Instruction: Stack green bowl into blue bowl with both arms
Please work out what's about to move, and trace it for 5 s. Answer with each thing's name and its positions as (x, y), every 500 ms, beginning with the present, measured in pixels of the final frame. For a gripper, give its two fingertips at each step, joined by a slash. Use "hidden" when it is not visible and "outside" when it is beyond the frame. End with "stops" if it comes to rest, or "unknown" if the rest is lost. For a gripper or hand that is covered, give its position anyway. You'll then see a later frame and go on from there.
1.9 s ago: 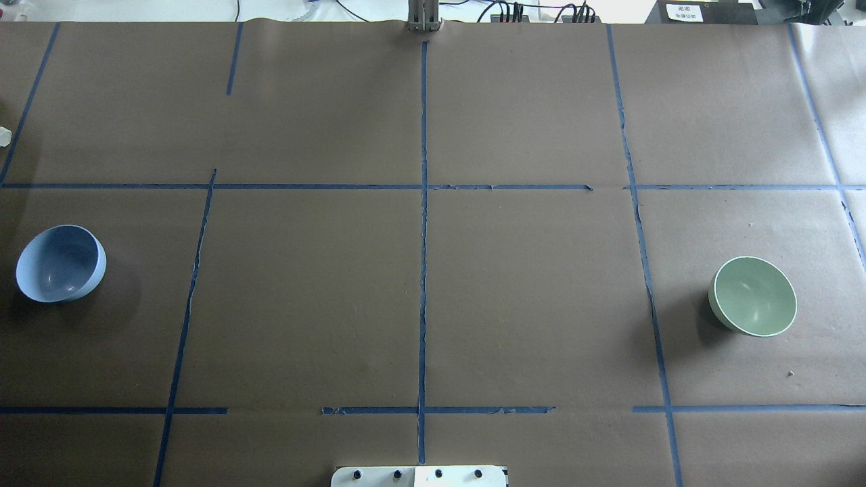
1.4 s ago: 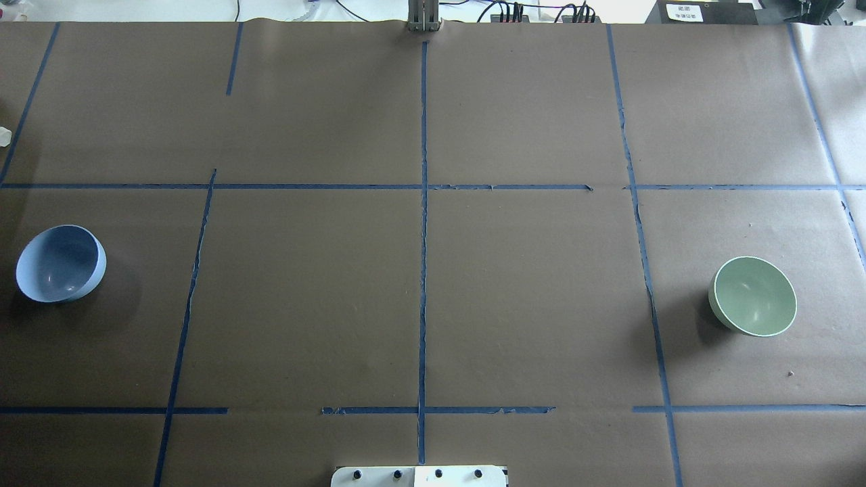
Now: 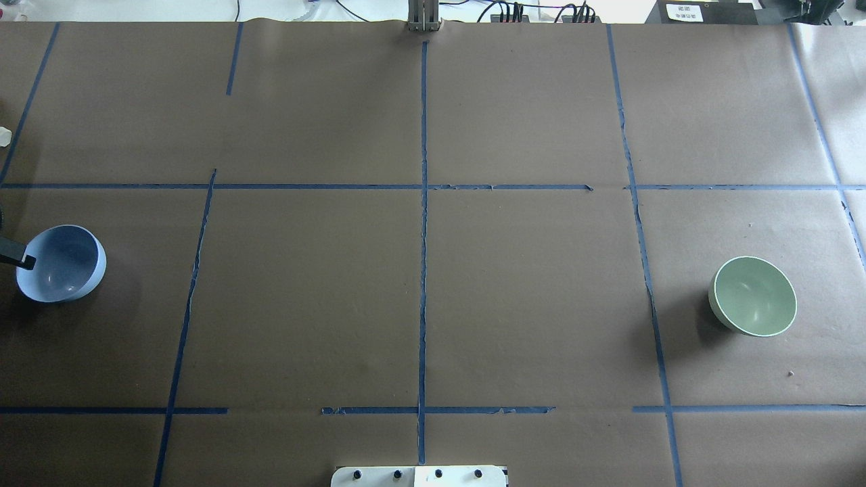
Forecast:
blue bowl: (61, 264) (170, 249) (278, 235) (378, 225) (407, 254) (425, 276) stops
green bowl: (752, 296) (752, 296) (752, 296) (752, 296) (752, 296) (752, 296) (752, 296) (752, 296) (745, 294) (709, 283) (674, 272)
robot's left gripper: outside/(28, 268) (35, 276)/(67, 276) (206, 240)/(208, 239) (347, 246)/(349, 245) (376, 273)/(378, 272) (380, 291)/(391, 287) (353, 261)/(401, 243) (340, 247)/(388, 227) stops
robot's right gripper: outside outside outside (865, 222)/outside (863, 221)/outside (861, 221)/outside (839, 210)/outside (783, 240)/(823, 236) (771, 288)/(812, 285) (759, 301)/(797, 297) (728, 291)/(734, 291)

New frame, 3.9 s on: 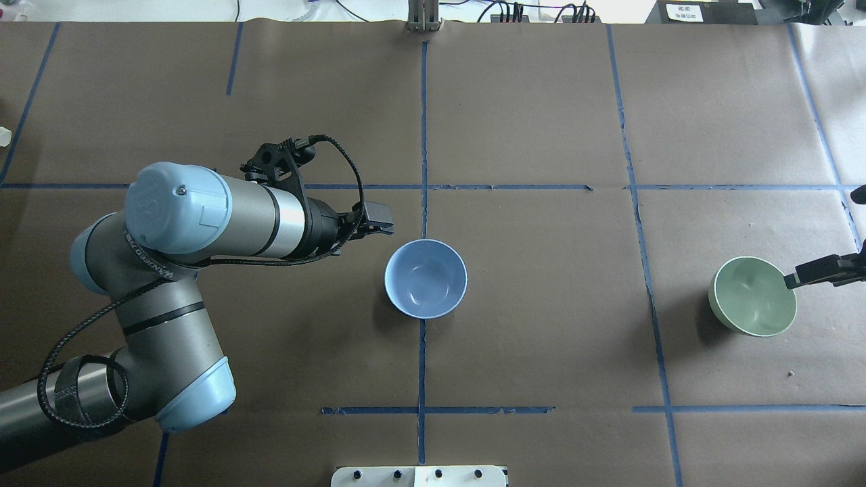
green bowl: (752, 296) (717, 285) (681, 275) (629, 260) (527, 261) (442, 271) (423, 273) stops
robot's left gripper: (340, 248)/(388, 228) (340, 247)/(388, 226) (336, 244)/(385, 224) (326, 235)/(374, 214) (308, 208)/(356, 183) (304, 207)/(352, 181) (304, 208)/(352, 182) (299, 212)/(346, 187) (238, 228)/(287, 213) (82, 220)/(133, 222) outside
robot's right gripper: (774, 281)/(815, 279) (761, 300)/(801, 296) (739, 296)/(753, 295) (639, 265)/(641, 266) (491, 269)/(494, 269) (454, 282)/(457, 282) (446, 280)/(452, 282) (451, 256)/(491, 269) (603, 217)/(652, 229) (790, 191)/(838, 184) outside

